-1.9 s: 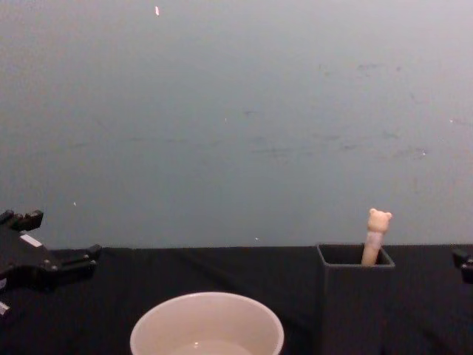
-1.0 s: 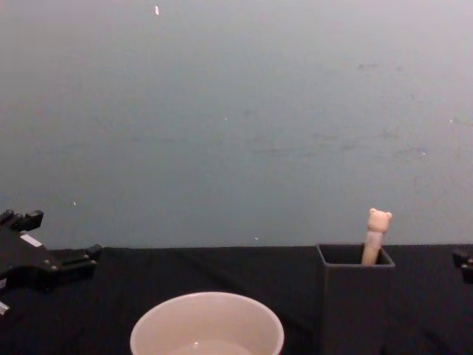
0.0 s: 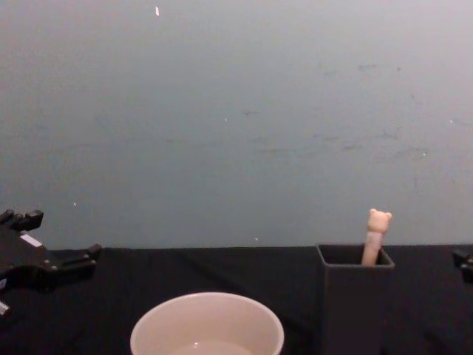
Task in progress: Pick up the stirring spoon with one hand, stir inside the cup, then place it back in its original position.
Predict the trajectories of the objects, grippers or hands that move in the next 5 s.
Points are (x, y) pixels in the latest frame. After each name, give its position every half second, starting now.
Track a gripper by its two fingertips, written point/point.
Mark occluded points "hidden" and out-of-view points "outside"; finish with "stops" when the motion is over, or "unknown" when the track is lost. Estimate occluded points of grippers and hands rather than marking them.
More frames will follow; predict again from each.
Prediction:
spoon with bear-shaped handle: (363, 285) (363, 285) (363, 285) (363, 285) (363, 285) (363, 285) (363, 285) (363, 285) (363, 285) (367, 285) (372, 284)
robot's right gripper: (462, 257)/outside (464, 252)/outside (456, 244)/outside (419, 243)/(463, 235) (369, 231)/(412, 225) (343, 229)/(386, 223) (340, 232)/(382, 223) (339, 233)/(381, 223) (344, 231)/(376, 224) (356, 229)/(368, 226) (358, 228)/(367, 226)

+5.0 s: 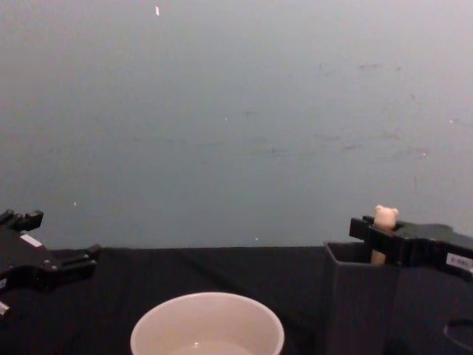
spoon with bear-shaped handle: (372, 284) (367, 248) (360, 190) (325, 146) (253, 185) (220, 243) (219, 255) (219, 268) (218, 281) (233, 284) (217, 298)
robot's right gripper: (358, 228)/(367, 226) (355, 189)/(364, 188) (358, 123)/(367, 122) (315, 82)/(325, 81) (238, 120)/(247, 118) (203, 177)/(212, 173) (189, 206)/(199, 201) (187, 220)/(197, 214) (196, 223)/(205, 218) (211, 224)/(220, 218) (190, 237)/(200, 231)

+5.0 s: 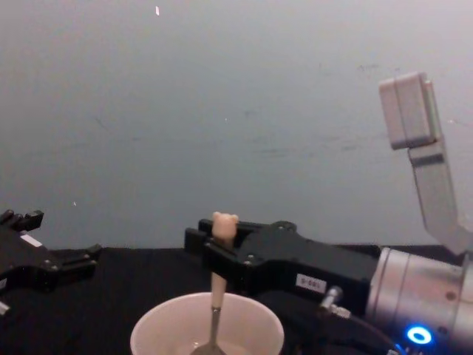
spoon with bear-shaped handle: (217, 298) (189, 288) (201, 277) (215, 286) (211, 293) (187, 286) (195, 277) (218, 279) (225, 293) (210, 304) (209, 294)
robot's right gripper: (190, 237)/(200, 231) (165, 228)/(175, 222) (181, 218)/(191, 212) (206, 222)/(215, 216) (184, 234)/(194, 227) (157, 225)/(168, 219) (171, 215)/(181, 209) (201, 219)/(211, 213) (202, 234)/(211, 228) (170, 247)/(180, 240) (162, 234)/(172, 227)

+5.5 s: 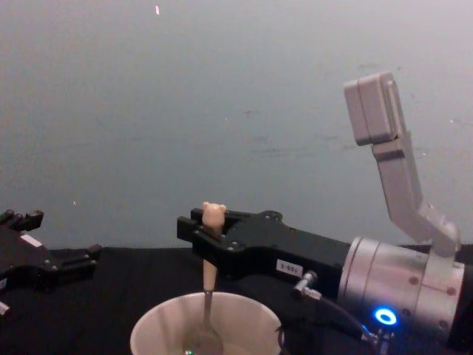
spoon with bear-shaped handle: (208, 284) (215, 277) (221, 267) (225, 234) (243, 190) (288, 180) (332, 171) (366, 170) (359, 205) (351, 241) (346, 262)
robot's right gripper: (185, 226)/(195, 220) (191, 225)/(201, 219) (200, 206)/(210, 201) (204, 170)/(215, 165) (225, 124)/(235, 121) (270, 93)/(280, 90) (331, 87)/(340, 84) (354, 107)/(363, 103) (341, 143)/(350, 139) (332, 185)/(340, 182) (327, 208)/(335, 204)

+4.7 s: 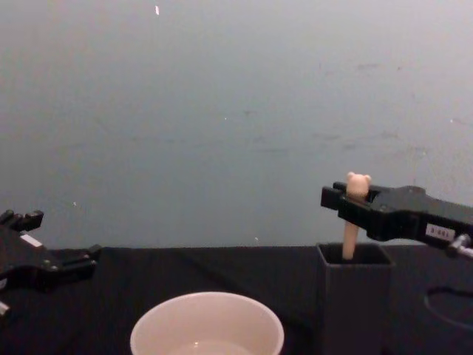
spoon with bear-shaped handle: (347, 255) (346, 267) (344, 280) (344, 280) (342, 279) (352, 283) (361, 285) stops
robot's right gripper: (329, 196)/(337, 192) (325, 214)/(334, 210) (325, 225)/(333, 221) (325, 224)/(333, 220) (322, 224)/(334, 218) (311, 228)/(342, 213) (307, 231)/(347, 212) (317, 198)/(357, 183) (377, 139)/(423, 130) (395, 197)/(444, 190) (385, 240)/(433, 231)

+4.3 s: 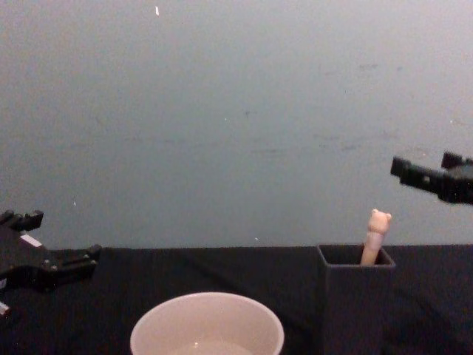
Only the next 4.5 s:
robot's right gripper: (398, 168)/(448, 161) (387, 230)/(435, 222) (385, 238)/(433, 230) stops

